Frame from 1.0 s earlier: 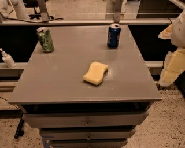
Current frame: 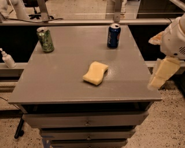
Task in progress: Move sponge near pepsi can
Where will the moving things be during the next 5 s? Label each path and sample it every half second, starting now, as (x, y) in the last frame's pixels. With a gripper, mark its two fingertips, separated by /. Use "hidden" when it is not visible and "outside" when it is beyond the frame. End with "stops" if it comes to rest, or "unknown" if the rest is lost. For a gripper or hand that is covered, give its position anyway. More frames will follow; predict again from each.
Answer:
yellow sponge: (96, 73) (96, 73) (96, 73) (96, 73) (96, 73) (96, 69) (102, 64) (113, 50) (119, 38) (118, 39) (117, 41)
robot gripper: (151, 88)/(149, 41) (133, 88)/(135, 45) (115, 86)/(121, 48) (105, 85)/(113, 53) (99, 83)/(107, 58) (100, 78)/(104, 64) (106, 71)/(108, 62) (118, 57)/(119, 48) (124, 45)/(125, 37) (123, 47)/(124, 38) (121, 48)/(123, 40)

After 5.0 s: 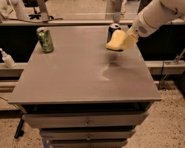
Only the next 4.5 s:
yellow sponge: (117, 41) (119, 43) (120, 46) (119, 49) (120, 50) (121, 49) (122, 49) stops
robot gripper: (121, 48)/(123, 40) (123, 49)/(124, 42) (123, 53)/(125, 45) (123, 55)/(124, 47) (123, 55)/(125, 48) (124, 55)/(126, 47) (125, 56)/(128, 44) (124, 58)/(130, 42) (125, 59)/(132, 41) (137, 52)/(144, 38)

